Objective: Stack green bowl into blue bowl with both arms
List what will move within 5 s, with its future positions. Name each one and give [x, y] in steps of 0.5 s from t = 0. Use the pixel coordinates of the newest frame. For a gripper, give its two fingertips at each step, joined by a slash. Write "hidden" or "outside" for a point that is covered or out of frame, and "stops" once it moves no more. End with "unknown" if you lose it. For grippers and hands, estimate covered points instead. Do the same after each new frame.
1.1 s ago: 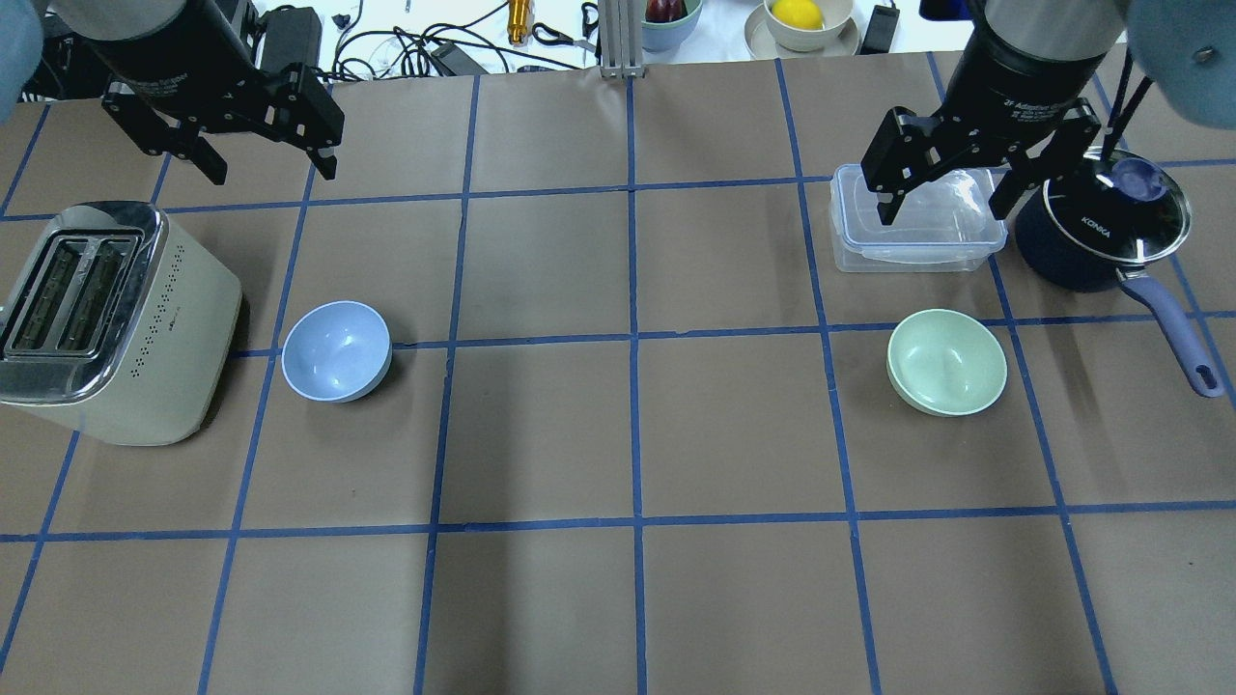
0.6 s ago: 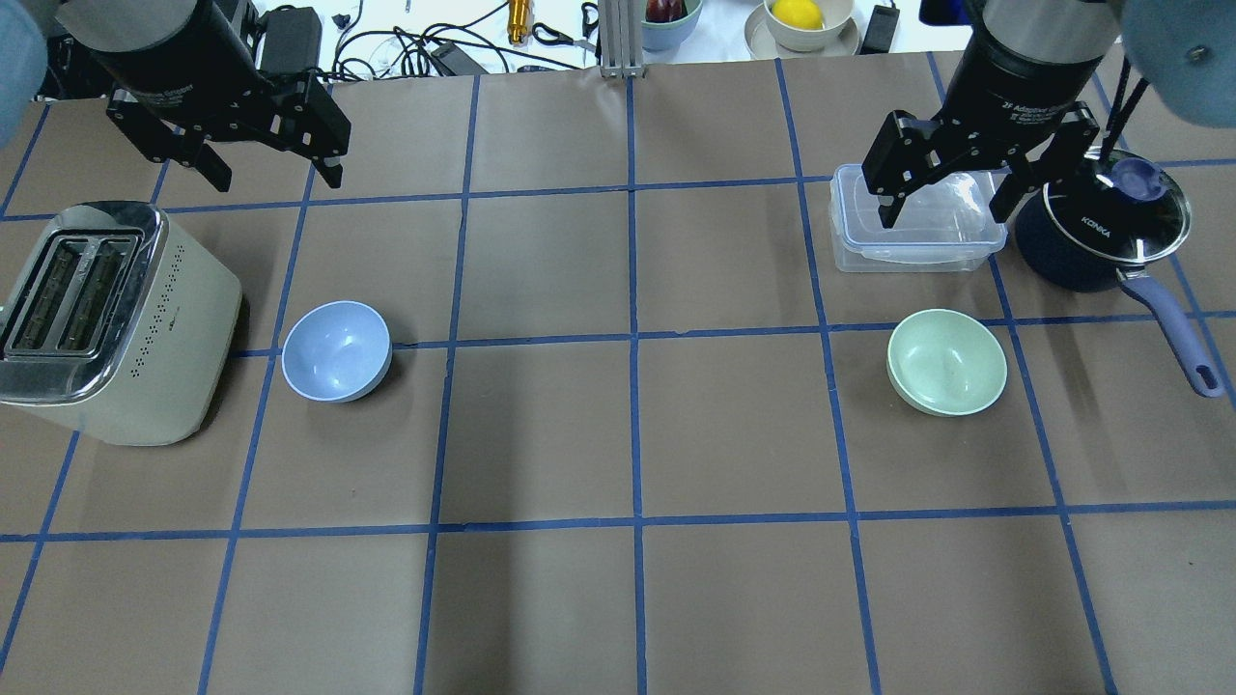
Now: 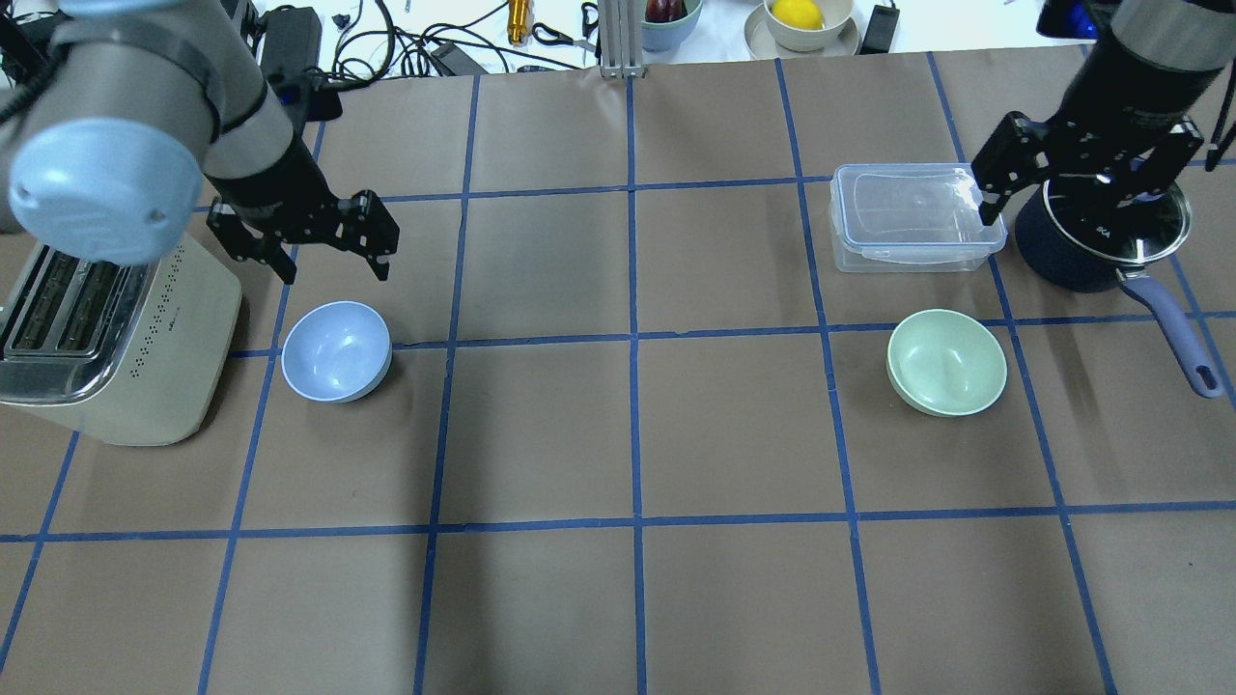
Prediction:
blue bowl: [336, 351] [335, 357] [333, 362] [345, 344] [444, 321] [569, 342] [623, 352] [632, 346] stops
green bowl: [946, 361] [946, 361] [946, 361] [946, 361] [955, 362] [977, 321] [957, 286] [904, 271] [769, 286] [639, 305] [627, 320]
robot's left gripper: [297, 278]/[382, 274] [350, 355]/[421, 351] [367, 385]/[407, 385] [387, 341]/[390, 341] [494, 315]/[498, 315] [646, 336]/[649, 335] [672, 344]/[678, 344] [611, 291]/[673, 287] [410, 218]/[493, 223] [278, 213]/[367, 223] [267, 209]/[361, 210]
robot's right gripper: [985, 221]/[1081, 225] [996, 268]/[1076, 266] [985, 339]/[1055, 338] [973, 367]/[1034, 368] [992, 378]/[1002, 378] [1025, 328]/[1028, 328] [1014, 291]/[1017, 291] [952, 281]/[955, 281] [810, 288]/[813, 289] [685, 322]/[688, 323] [670, 340]/[680, 342]

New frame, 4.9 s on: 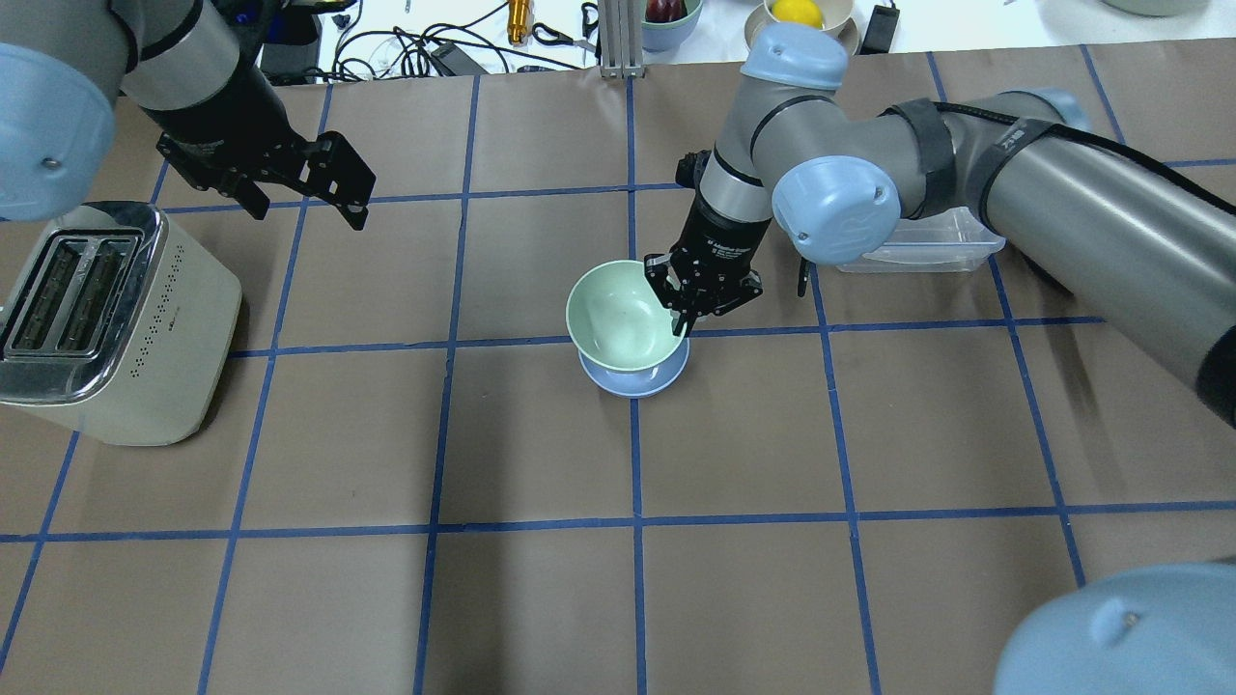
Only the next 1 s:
robot's right gripper: [673, 343]/[677, 343] [667, 309]/[714, 315] [781, 240]/[861, 251]

